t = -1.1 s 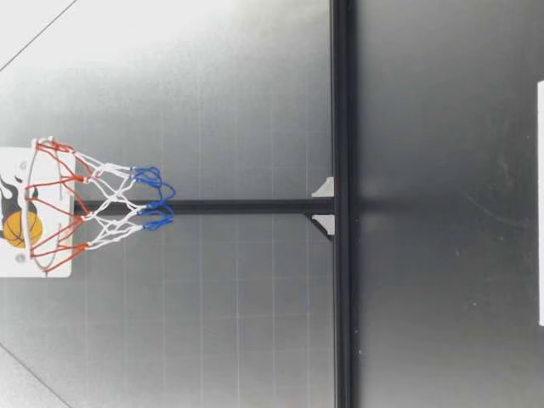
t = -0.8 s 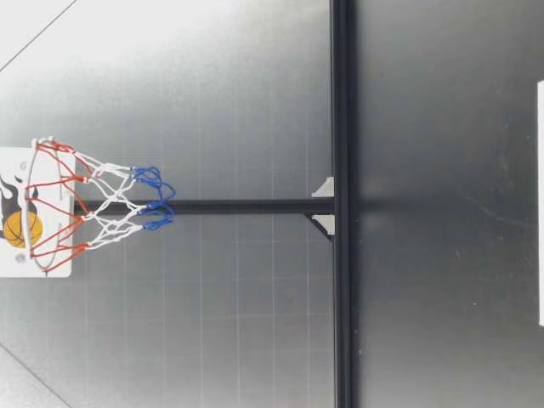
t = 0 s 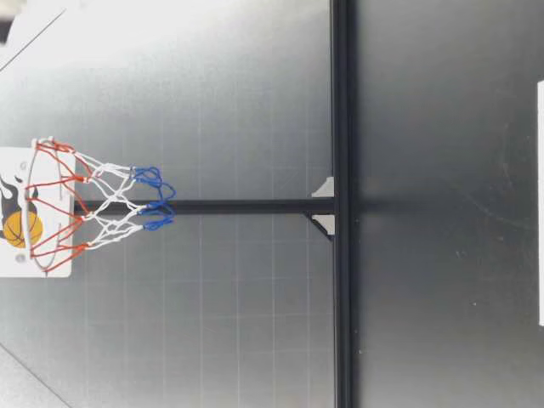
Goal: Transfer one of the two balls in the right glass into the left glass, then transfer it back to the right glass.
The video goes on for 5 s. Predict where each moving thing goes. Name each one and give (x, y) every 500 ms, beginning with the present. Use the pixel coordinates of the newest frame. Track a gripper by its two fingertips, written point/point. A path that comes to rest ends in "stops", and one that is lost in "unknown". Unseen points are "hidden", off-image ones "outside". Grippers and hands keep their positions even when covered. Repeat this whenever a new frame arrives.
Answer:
clear plastic glass: (3, 3) (7, 98) (4, 183) hidden hidden hidden hidden hidden (10, 251) (32, 185) (62, 118)
clear plastic glass: hidden (98, 401) (112, 370) (98, 342) (85, 314) (78, 297) (80, 295) (81, 294) (93, 310) (88, 377) hidden
off-white ball: (4, 3) (4, 94) (2, 174) hidden hidden hidden hidden hidden (10, 263) (46, 188) (94, 116)
off-white ball: hidden hidden (170, 384) (153, 355) (137, 327) (129, 306) (134, 298) (136, 297) (150, 314) (144, 385) hidden
off-white ball: hidden hidden hidden hidden hidden hidden hidden hidden (82, 303) (79, 379) hidden
robot's left gripper: outside (84, 373)/outside (108, 299)/(85, 328) (59, 267)/(21, 295) (52, 235)/(8, 254) (60, 231)/(15, 247) (69, 231)/(23, 244) (71, 230)/(23, 242) (72, 233)/(26, 247) (86, 320)/(48, 361) outside
robot's right gripper: outside outside outside outside outside outside outside outside outside (0, 256)/outside (35, 173)/(26, 150)

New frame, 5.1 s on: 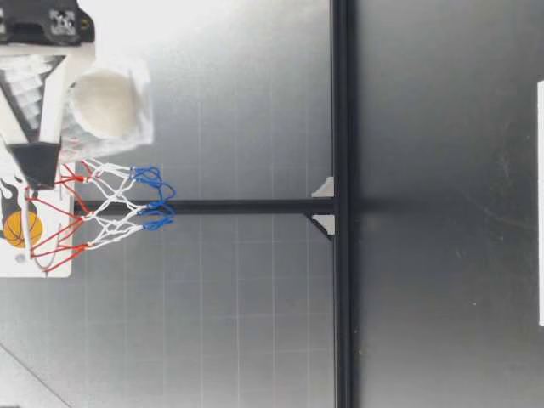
clear plastic glass: (68, 106) (83, 196) (92, 279) (87, 336) (78, 351) (75, 363) (82, 366) (89, 370) (87, 372) (87, 372) (128, 344)
off-white ball: (104, 104) (128, 200) (144, 286) (141, 341) (125, 357) (119, 368) (130, 369) (140, 371) (137, 372) (136, 371) (174, 316)
off-white ball: hidden hidden hidden hidden hidden hidden hidden hidden hidden (19, 381) (128, 361)
robot's right gripper: (42, 174)/(41, 153) (62, 246)/(82, 221) (27, 378)/(69, 333) outside/(80, 376) outside/(65, 392) outside/(46, 406) outside/(73, 402) outside/(76, 402) outside/(75, 401) outside/(75, 401) outside/(120, 372)

